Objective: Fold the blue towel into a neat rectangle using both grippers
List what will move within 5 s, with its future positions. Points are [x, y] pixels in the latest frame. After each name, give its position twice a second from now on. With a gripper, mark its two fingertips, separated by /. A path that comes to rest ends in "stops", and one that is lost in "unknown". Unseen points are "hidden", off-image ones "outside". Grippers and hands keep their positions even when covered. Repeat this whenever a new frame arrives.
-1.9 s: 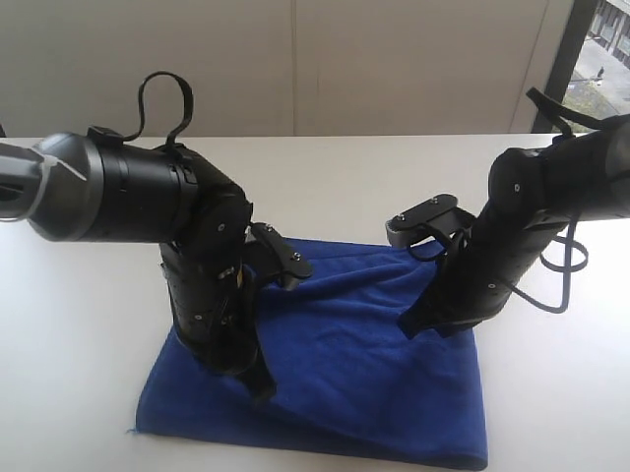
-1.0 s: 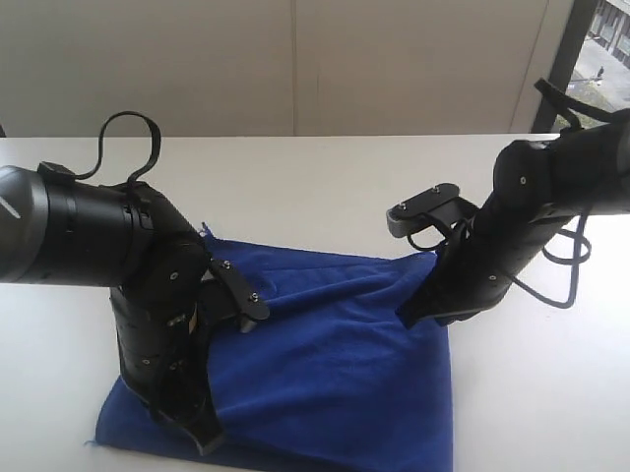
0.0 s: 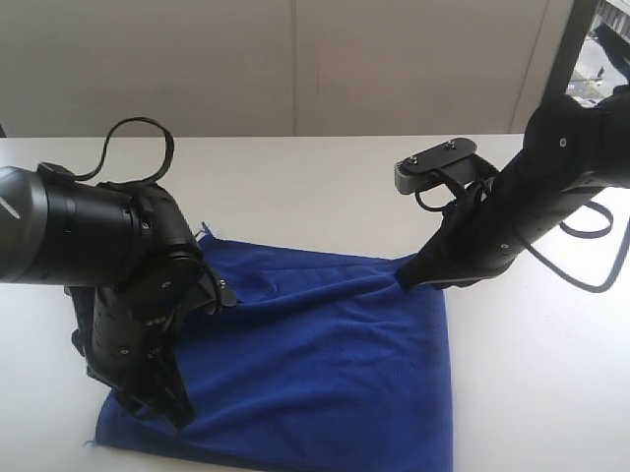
blue towel: [293, 362] [293, 362] [293, 362] [293, 362] [293, 362] [293, 362] [291, 361] [279, 357] stops
robot's left gripper: [138, 358]/[177, 391] [134, 305]/[137, 308] [124, 332]/[128, 333] [69, 327]/[73, 328] [7, 306]/[12, 306] outside stops
robot's right gripper: [431, 282]/[431, 282] [413, 277]/[413, 277] [278, 341]/[295, 317] [151, 423]/[177, 383] [96, 431]/[123, 393] [104, 439]/[127, 404] [116, 418]/[117, 416] [81, 375]/[83, 374] [84, 402]/[85, 400] [59, 442]/[105, 379] [209, 383]/[215, 374]

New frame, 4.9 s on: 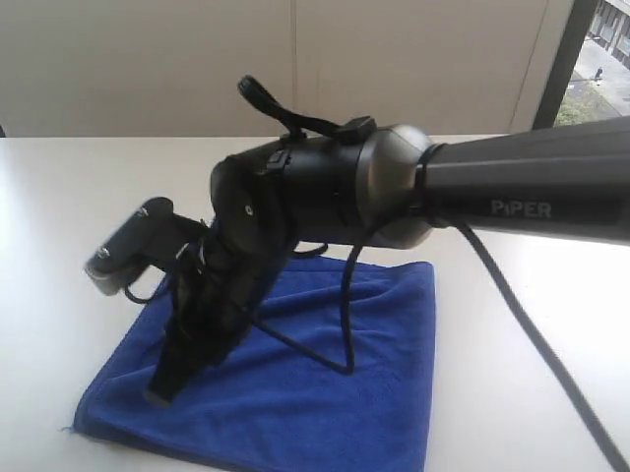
blue towel: [274, 356] [274, 356] [288, 377] [319, 395] [325, 397] [314, 394] [296, 389] [278, 384] stops
robot's left gripper: outside outside outside [117, 300]/[121, 301] [255, 296]/[282, 311] [277, 316]/[303, 343] [256, 331]/[269, 350] [224, 312]/[233, 319] [210, 300]/[236, 325] [210, 281]/[244, 313] [209, 269]/[243, 298]
robot's right gripper: [173, 361]/[190, 337] [259, 421]/[259, 421] [299, 455]/[299, 455] outside [437, 316]/[437, 316] [401, 374]/[401, 373] [402, 387]/[402, 387] [401, 385]/[401, 385] [413, 425]/[413, 425] [412, 431]/[412, 430] [414, 434]/[414, 434]

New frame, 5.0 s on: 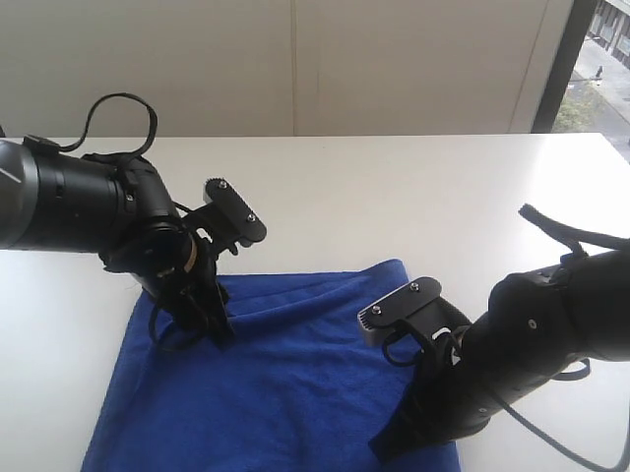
robot's left gripper: [209, 269]/[243, 298] [202, 269]/[237, 294] [208, 275]/[238, 305] [194, 256]/[225, 288] [206, 284]/[234, 317] [199, 287]/[221, 318] [209, 305]/[211, 308] [180, 300]/[182, 303] [210, 259]/[221, 274] [200, 292]/[216, 317] [207, 305]/[209, 308]

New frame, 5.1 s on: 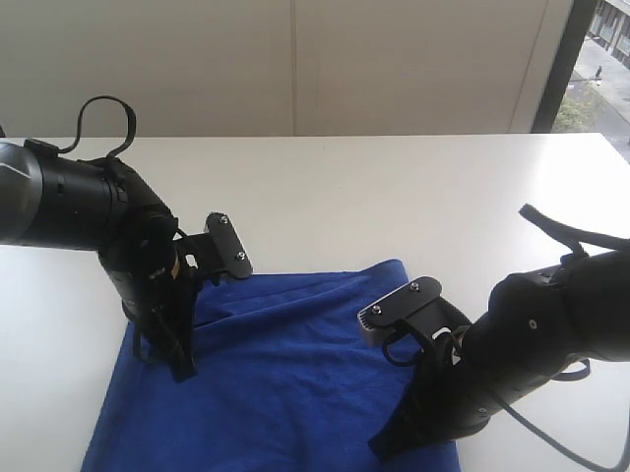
robot's left gripper: [203, 308]/[205, 311] [198, 300]/[200, 303] [167, 303]/[170, 305] [185, 273]/[194, 279] [232, 272]/[262, 292] [239, 268]/[257, 281] [231, 267]/[255, 284] [230, 270]/[253, 286] [238, 287]/[241, 289] [211, 260]/[214, 262] [193, 249]/[196, 252]
robot's right gripper: [412, 430]/[412, 430] [412, 430]/[412, 430] [412, 430]/[412, 430] [412, 430]/[412, 430] [412, 430]/[412, 430] [412, 430]/[412, 430] [412, 430]/[412, 430] [412, 430]/[412, 430] [412, 430]/[412, 430] [411, 426]/[411, 425] [392, 368]/[411, 354]

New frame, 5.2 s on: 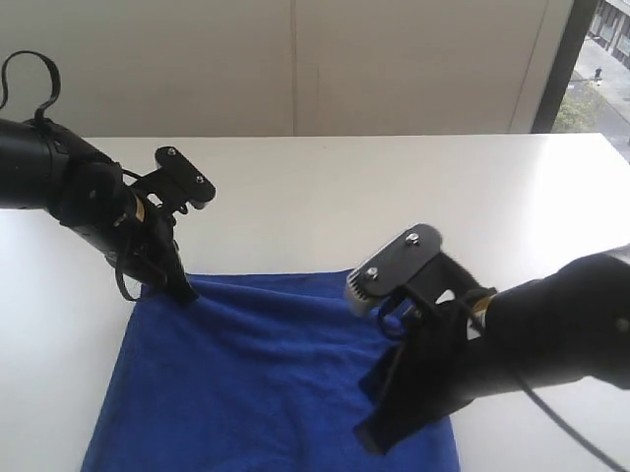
blue towel: [273, 382] [270, 381] [267, 381] [264, 381] [260, 381] [244, 376] [224, 376] [219, 377] stops
robot's left gripper: [188, 247]/[191, 249] [177, 244]/[180, 246] [177, 244]/[180, 246] [177, 244]/[180, 246] [174, 247]/[178, 249] [168, 222]/[171, 224] [137, 231]/[140, 234] [141, 258]/[144, 261] [139, 262]/[141, 264] [114, 248]/[148, 279] [97, 188]/[138, 220]
robot's right gripper: [363, 395]/[390, 365] outside/[227, 440] outside outside outside [45, 455]/[46, 453] outside outside outside outside/[34, 463] [198, 415]/[220, 360]

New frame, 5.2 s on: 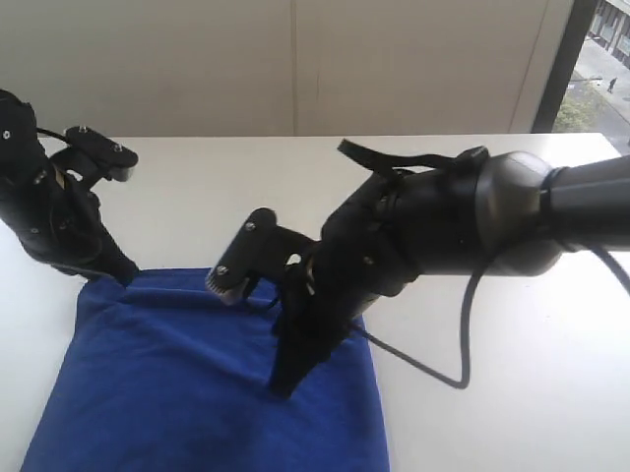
blue towel: [215, 377] [215, 377] [215, 377] [233, 371] [249, 365] [251, 364] [251, 364] [250, 360] [248, 356] [246, 350] [243, 343]
robot's left gripper: [113, 242]/[123, 246] [158, 403]/[161, 405] [143, 421]/[146, 423] [139, 427]/[142, 429] [153, 364]/[157, 366] [126, 412]/[129, 414] [123, 419]/[126, 421] [123, 419]/[126, 420] [123, 419]/[126, 420] [123, 419]/[126, 420] [158, 318]/[161, 319]
robot's right gripper: [283, 352]/[300, 320] [361, 253]/[361, 253] [319, 266]/[319, 266] [343, 259]/[343, 259] [319, 239]/[319, 239] [221, 258]/[221, 258] [218, 270]/[218, 269] [212, 248]/[212, 248] [216, 260]/[216, 260] [224, 245]/[224, 245] [226, 242]/[226, 242]

